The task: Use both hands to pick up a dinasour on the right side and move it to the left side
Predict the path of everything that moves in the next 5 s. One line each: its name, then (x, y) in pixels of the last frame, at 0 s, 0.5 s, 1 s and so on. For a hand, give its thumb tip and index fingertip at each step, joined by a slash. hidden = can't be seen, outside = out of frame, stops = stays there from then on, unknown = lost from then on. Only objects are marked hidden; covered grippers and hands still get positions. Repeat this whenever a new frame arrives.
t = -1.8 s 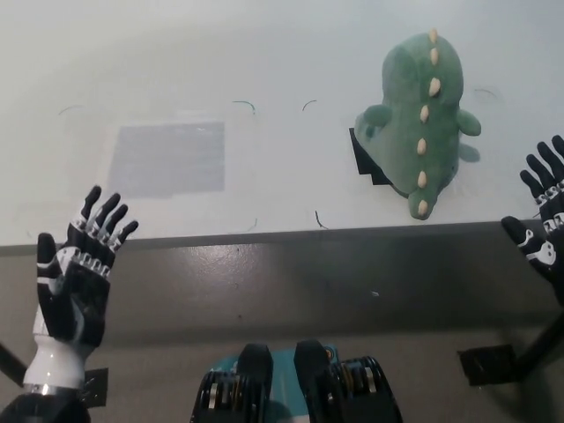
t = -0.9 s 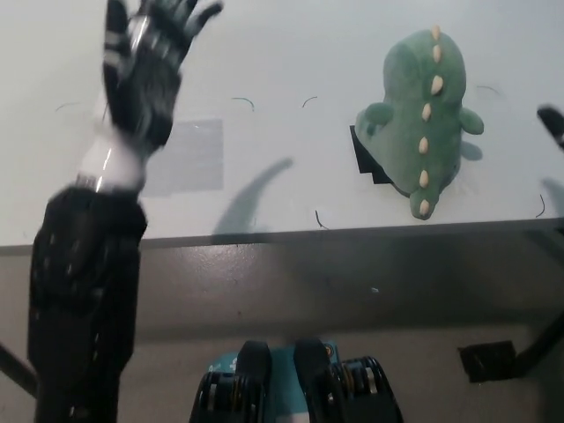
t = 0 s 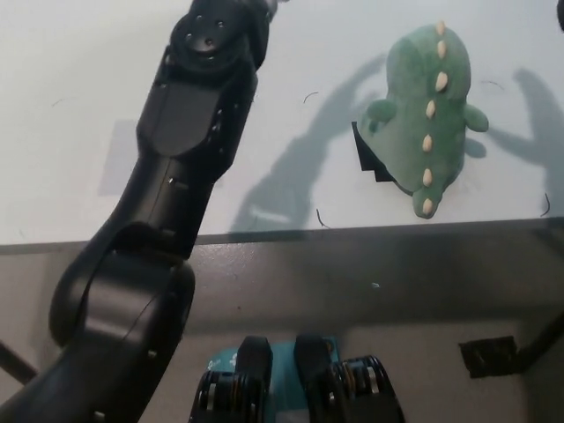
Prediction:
green plush dinosaur: (423, 118) (423, 118) (423, 118) (421, 118) (416, 119) (416, 120) (431, 121) (432, 123) (416, 127) (388, 130) (334, 133)
left robot hand: outside outside outside (322, 55)/(326, 87) (321, 73)/(327, 103) (350, 66)/(356, 98) (390, 59)/(393, 92) (395, 63)/(396, 96) (378, 72)/(381, 105) (347, 86)/(354, 114) (286, 95)/(298, 116)
right robot hand: outside (467, 0)/(520, 0) (454, 0)/(503, 0) (438, 20)/(487, 5) (424, 63)/(474, 27) (414, 93)/(468, 57) (418, 100)/(481, 63) (417, 98)/(481, 64) (398, 108)/(461, 73) (369, 117)/(430, 80) (314, 130)/(372, 85)

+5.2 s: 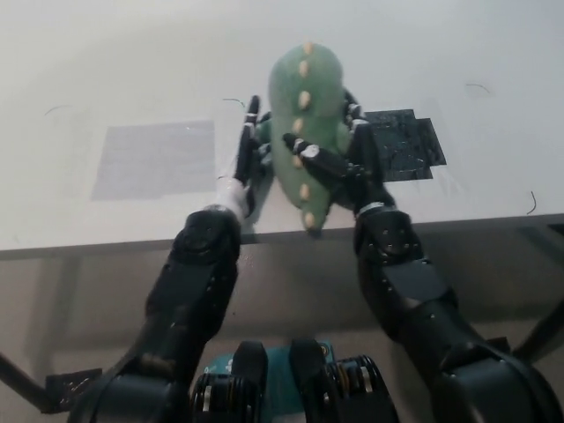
green plush dinosaur: (306, 134) (258, 144) (184, 152) (146, 143) (151, 142) (157, 133) (161, 131) (178, 131) (200, 130) stops
left robot hand: (256, 97)/(271, 115) (203, 123)/(220, 132) (117, 141)/(139, 145) (79, 134)/(102, 141) (88, 125)/(110, 138) (94, 108)/(116, 126) (96, 102)/(119, 117) (80, 107)/(110, 116) (45, 125)/(76, 130) (13, 155)/(44, 145) (10, 207)/(44, 179)
right robot hand: (285, 137)/(343, 88) (237, 159)/(289, 95) (164, 176)/(209, 100) (127, 170)/(166, 86) (129, 164)/(165, 84) (129, 149)/(168, 74) (136, 144)/(174, 71) (161, 136)/(199, 69) (204, 119)/(241, 49) (249, 120)/(288, 39) (330, 162)/(373, 69)

